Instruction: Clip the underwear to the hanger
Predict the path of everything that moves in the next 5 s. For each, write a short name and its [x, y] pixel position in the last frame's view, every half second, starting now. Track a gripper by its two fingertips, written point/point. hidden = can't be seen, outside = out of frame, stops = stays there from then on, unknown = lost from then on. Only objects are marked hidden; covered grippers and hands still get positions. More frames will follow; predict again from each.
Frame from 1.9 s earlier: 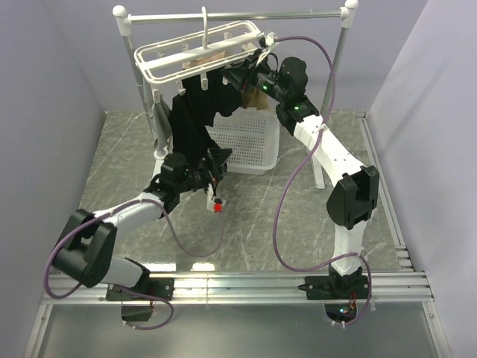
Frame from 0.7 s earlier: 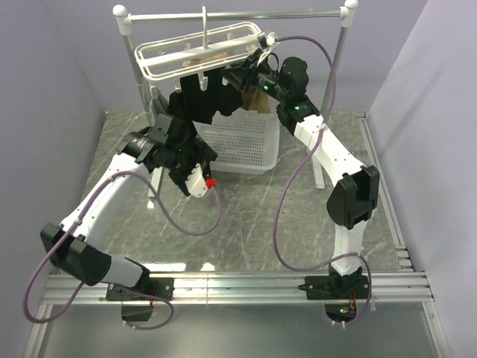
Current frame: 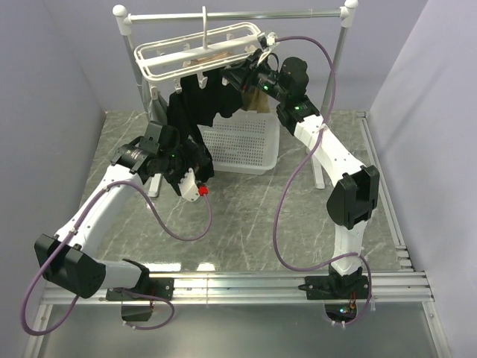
black underwear: [199, 119] [199, 119] [200, 119] [201, 119] [202, 119] [204, 120] [211, 125] [210, 127] [208, 118] stops
robot's left gripper: [204, 149]/[188, 170] [208, 146]/[192, 167] [209, 151]/[193, 170] [207, 154]/[191, 172] [204, 159]/[191, 172] [200, 168]/[200, 168] [217, 146]/[217, 146] [222, 159]/[222, 159] [220, 165]/[218, 169] [227, 155]/[214, 169] [228, 150]/[213, 163]

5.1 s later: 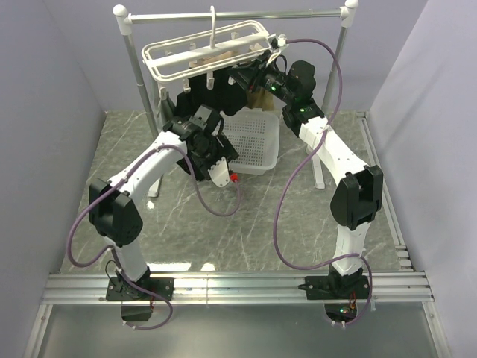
black underwear: [206, 119] [208, 121] [209, 122] [212, 121] [214, 114] [212, 110] [211, 107] stops
robot's left gripper: [229, 150]/[213, 163] [224, 158]/[211, 166] [221, 158]/[221, 158] [227, 136]/[227, 136] [225, 112]/[225, 112] [224, 101]/[224, 101] [217, 98]/[217, 98] [218, 96]/[218, 96] [220, 93]/[220, 93] [222, 91]/[222, 91] [224, 83]/[224, 83]

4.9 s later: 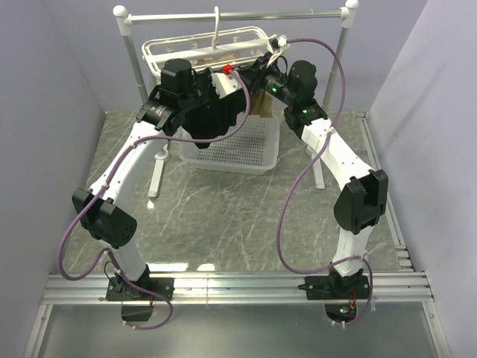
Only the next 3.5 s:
robot's left gripper: [224, 84]/[224, 84] [225, 82]/[225, 82] [226, 86]/[226, 86] [226, 91]/[226, 91] [223, 95]/[228, 109] [214, 106]/[227, 135] [203, 117]/[221, 140] [171, 153]/[195, 165]
robot's right gripper: [229, 74]/[232, 72] [228, 74]/[234, 71] [225, 78]/[237, 72] [227, 80]/[241, 74] [238, 90]/[252, 83] [253, 124]/[269, 111] [269, 150]/[288, 135] [294, 165]/[318, 158]

